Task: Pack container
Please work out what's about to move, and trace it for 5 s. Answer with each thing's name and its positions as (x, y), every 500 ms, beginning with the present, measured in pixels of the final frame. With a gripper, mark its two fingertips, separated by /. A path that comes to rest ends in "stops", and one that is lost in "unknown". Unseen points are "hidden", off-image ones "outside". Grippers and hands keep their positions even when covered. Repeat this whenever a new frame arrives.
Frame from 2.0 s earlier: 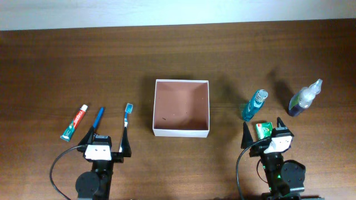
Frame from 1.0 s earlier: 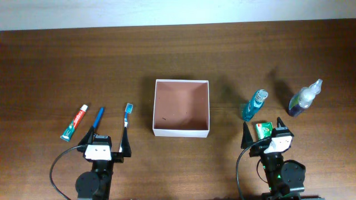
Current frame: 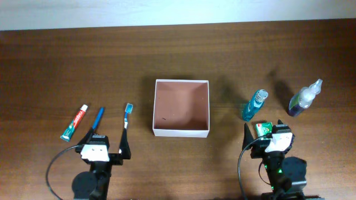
robot's left gripper: (94, 128)/(124, 129) (84, 112)/(118, 112) (87, 113)/(120, 113) stops
robot's right gripper: (247, 124)/(275, 121) (256, 92)/(289, 90) (250, 79)/(280, 81) (241, 90)/(267, 97) (242, 100)/(267, 107) (242, 99)/(267, 106) (243, 97)/(266, 103) (243, 99)/(266, 104) (247, 100)/(263, 104) (249, 101)/(261, 103) (250, 103)/(258, 105)

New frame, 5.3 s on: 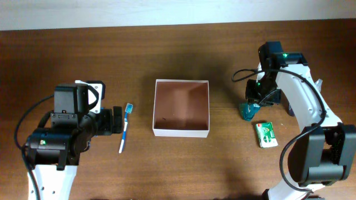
teal mouthwash bottle: (254, 105) (224, 101) (195, 98) (175, 96) (169, 97) stops
robot's right gripper: (250, 103)/(257, 104) (250, 92)/(257, 93) (188, 89)/(196, 88) (172, 99)/(179, 98) (166, 97)/(174, 97) (165, 98)/(186, 96) (270, 41)/(304, 53) (304, 75)/(331, 91) (299, 89)/(324, 103) (298, 88)/(323, 102) (292, 89)/(317, 102)

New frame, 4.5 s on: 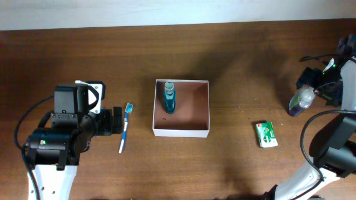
clear pump bottle with purple liquid: (304, 99) (304, 99) (304, 99) (303, 99) (301, 98) (288, 88) (223, 79) (191, 86) (188, 89) stops
robot's right gripper: (298, 88)/(323, 102) (292, 89)/(317, 102) (296, 92)/(310, 100) (298, 93)/(308, 98) (298, 94)/(305, 98) (287, 81)/(295, 85) (201, 74)/(210, 74) (184, 84)/(192, 83) (180, 86)/(192, 85) (184, 81)/(201, 79) (269, 61)/(303, 72)

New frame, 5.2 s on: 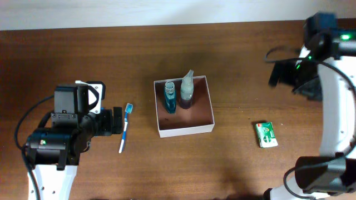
green and white soap pack: (266, 134) (266, 134) (266, 134) (266, 134) (266, 134) (266, 134) (266, 134) (266, 134) (265, 133) (261, 111) (208, 104)
robot's right gripper: (271, 87)/(303, 97) (255, 123)/(283, 130) (256, 121)/(285, 131) (250, 125)/(276, 129) (252, 128)/(278, 131) (253, 132)/(273, 135) (257, 133)/(269, 134) (258, 133)/(267, 134) (258, 131)/(267, 133) (252, 106)/(262, 106) (199, 97)/(209, 96)

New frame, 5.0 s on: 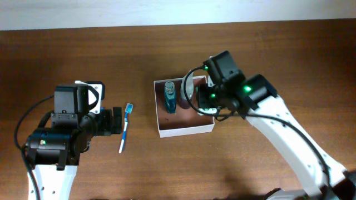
green and white soap pack: (208, 104) (199, 106) (197, 108) (195, 111) stops
robot's left gripper: (87, 115)/(120, 115) (87, 115)/(120, 115) (87, 115)/(120, 115) (87, 116)/(120, 115) (87, 116)/(120, 116) (87, 117)/(120, 116) (87, 114)/(120, 114) (100, 116)/(128, 116) (111, 130)/(136, 129) (118, 129)/(130, 129) (121, 128)/(127, 128)
robot's right gripper: (199, 97)/(209, 96) (192, 101)/(202, 101) (195, 102)/(211, 102) (232, 92)/(236, 93) (224, 120)/(225, 120) (212, 124)/(212, 124) (237, 108)/(251, 110) (272, 113)/(305, 124) stops

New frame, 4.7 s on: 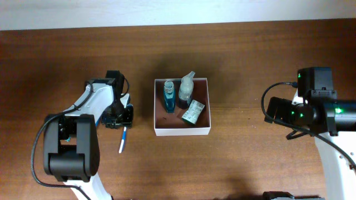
blue and white toothbrush: (125, 128) (124, 128) (123, 128) (135, 109) (157, 98) (177, 112) (180, 114) stops
robot's left gripper: (119, 128)/(130, 128) (122, 128)/(127, 128) (124, 128)/(124, 128) (129, 107)/(129, 107) (168, 101)/(169, 102) (180, 111)/(180, 111) (164, 97)/(181, 120) (77, 91)/(109, 96) (91, 114)/(116, 115) (93, 120)/(117, 120) (105, 123)/(107, 123)

